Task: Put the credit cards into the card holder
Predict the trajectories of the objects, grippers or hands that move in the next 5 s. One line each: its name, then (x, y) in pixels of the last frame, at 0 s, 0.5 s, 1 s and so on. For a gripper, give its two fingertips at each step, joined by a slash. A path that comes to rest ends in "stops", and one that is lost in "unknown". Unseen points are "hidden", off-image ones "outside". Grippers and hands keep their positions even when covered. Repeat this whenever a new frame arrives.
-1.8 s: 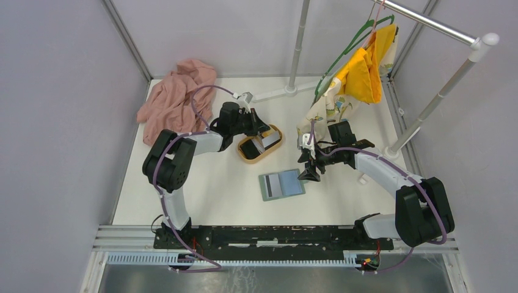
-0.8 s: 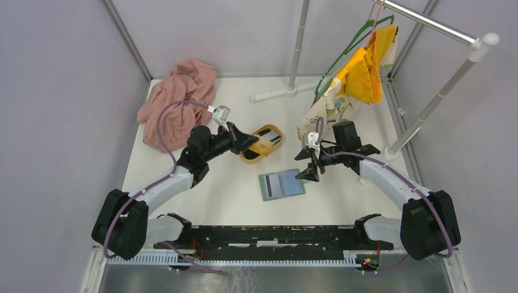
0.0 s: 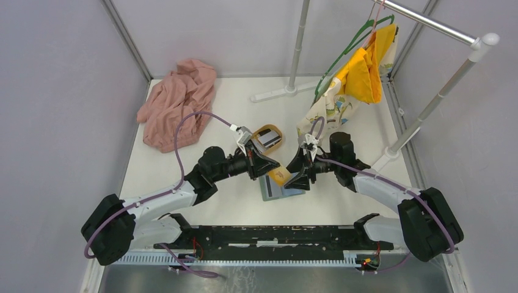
gold credit card: (280, 176) (280, 177) (279, 180) (279, 180) (280, 181) (270, 186) stops
robot's left gripper: (279, 163)/(279, 163) (281, 166)/(281, 166) (267, 166)/(274, 177) (269, 173)/(272, 179) (274, 176)/(274, 176) (263, 181)/(263, 181) (263, 185)/(263, 185) (264, 181)/(264, 181) stops
robot's right gripper: (284, 186)/(282, 173) (282, 181)/(282, 180) (283, 183)/(283, 183) (283, 184)/(283, 184) (284, 187)/(282, 179) (298, 183)/(297, 163) (303, 189)/(301, 170) (303, 190)/(301, 174) (300, 190)/(297, 176) stops

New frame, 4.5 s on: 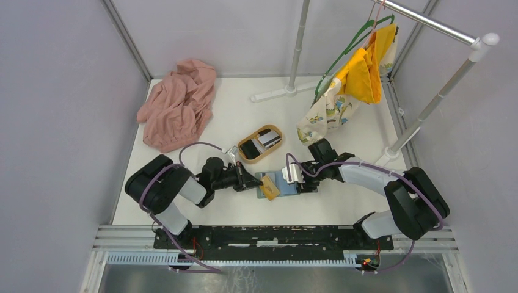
robot's left gripper: (262, 183)/(262, 183) (262, 180)/(262, 180) (265, 180)/(265, 180) (267, 184)/(267, 184) (269, 183)/(269, 183) (271, 182)/(271, 182) (270, 181)/(271, 181) (270, 181)/(272, 181) (270, 181)/(273, 180) (266, 175)/(268, 175) (269, 187)/(269, 187)
robot's right gripper: (299, 190)/(295, 176) (298, 191)/(294, 176) (298, 191)/(294, 176) (297, 191)/(291, 177) (295, 189)/(289, 175) (294, 191)/(288, 176) (265, 191)/(264, 190) (269, 187)/(268, 186) (277, 184)/(277, 183) (283, 187)/(282, 176) (282, 183)/(285, 177)

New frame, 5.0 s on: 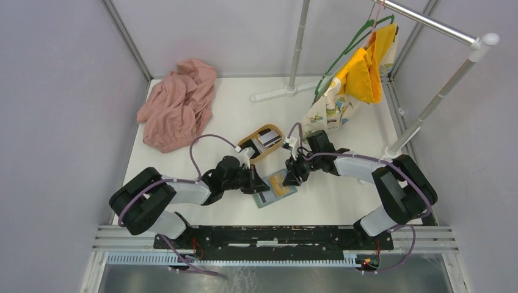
gold credit card: (279, 185) (278, 185) (278, 184) (277, 184) (274, 184) (271, 187) (267, 188) stops
robot's left gripper: (269, 188)/(269, 188) (273, 187)/(273, 187) (273, 187)/(273, 187) (272, 186)/(274, 186) (267, 186)/(270, 186) (262, 184)/(264, 184) (254, 187)/(256, 186) (241, 183)/(245, 182) (228, 164)/(245, 160) (226, 158)/(240, 154) (229, 158)/(239, 155)
robot's right gripper: (283, 184)/(286, 178) (283, 183)/(286, 177) (281, 182)/(283, 179) (278, 183)/(280, 180) (276, 185)/(278, 183) (270, 194)/(270, 191) (271, 192)/(272, 188) (276, 183)/(277, 175) (265, 152)/(264, 130) (245, 144)/(249, 127) (242, 142)/(248, 132)

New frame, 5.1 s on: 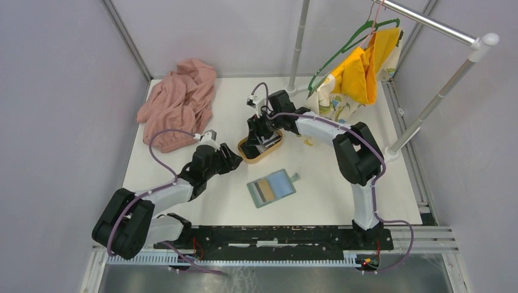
gold credit card: hidden hidden hidden hidden hidden hidden hidden (257, 145) (258, 144) (259, 143) (262, 135)
robot's left gripper: (232, 160)/(241, 158) (238, 158)/(243, 156) (241, 157)/(244, 156) (242, 156)/(245, 155) (242, 155)/(246, 154) (238, 151)/(243, 150) (234, 152)/(239, 150) (232, 152)/(238, 150) (232, 153)/(238, 151) (232, 152)/(238, 151) (238, 153)/(243, 152)
robot's right gripper: (247, 143)/(254, 136) (250, 148)/(256, 144) (248, 148)/(251, 147) (249, 151)/(253, 149) (249, 152)/(252, 150) (249, 151)/(253, 150) (246, 156)/(249, 154) (252, 151)/(253, 150) (253, 147)/(255, 147) (256, 144)/(257, 144) (263, 136)/(263, 136)

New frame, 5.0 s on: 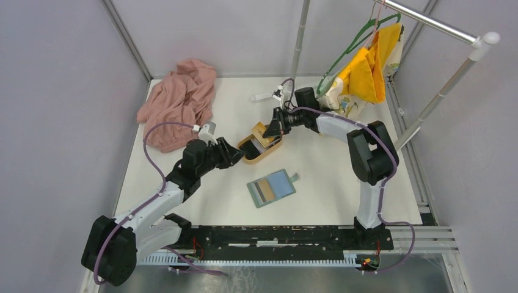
gold credit card: (262, 134) (271, 152) (277, 162) (276, 166) (277, 170) (277, 177) (276, 181) (276, 179) (278, 182) stops
robot's left gripper: (239, 154)/(244, 153) (239, 153)/(247, 155) (256, 166)/(262, 178) (263, 164)/(269, 173) (273, 169)/(273, 169) (275, 177)/(275, 177) (274, 180)/(274, 180) (255, 171)/(263, 178) (252, 182)/(255, 182) (255, 189)/(256, 189) (254, 192)/(255, 192)
robot's right gripper: (264, 136)/(264, 136) (272, 154)/(272, 154) (278, 165)/(278, 165) (277, 169)/(277, 169) (277, 174)/(276, 169) (281, 180)/(278, 172) (280, 176)/(279, 175) (279, 171)/(279, 171) (280, 173)/(280, 173) stops

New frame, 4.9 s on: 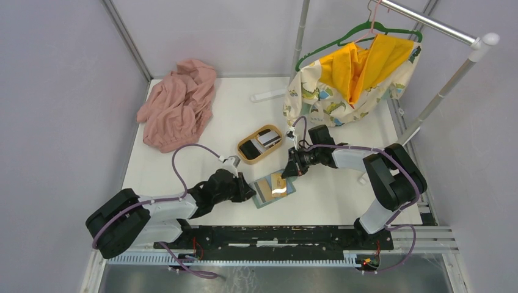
gold credit card: (278, 185) (278, 185) (276, 187) (276, 189) (275, 190) (274, 191) (273, 193) (272, 194) (272, 195) (274, 193) (275, 190)
robot's left gripper: (253, 192)/(255, 192) (256, 191)/(257, 191) (256, 190)/(258, 190) (256, 190)/(258, 190) (257, 189)/(259, 189) (259, 188)/(261, 188) (255, 183)/(262, 183) (250, 192)/(251, 192) (256, 191)/(257, 191) stops
robot's right gripper: (282, 176)/(282, 176) (280, 175)/(280, 175) (279, 178)/(279, 178) (281, 179)/(281, 179) (278, 180)/(278, 180) (275, 183)/(275, 182) (274, 183)/(275, 183) (274, 185)/(275, 185) (275, 188)/(275, 188) (277, 185)/(277, 185) (278, 181)/(279, 180)

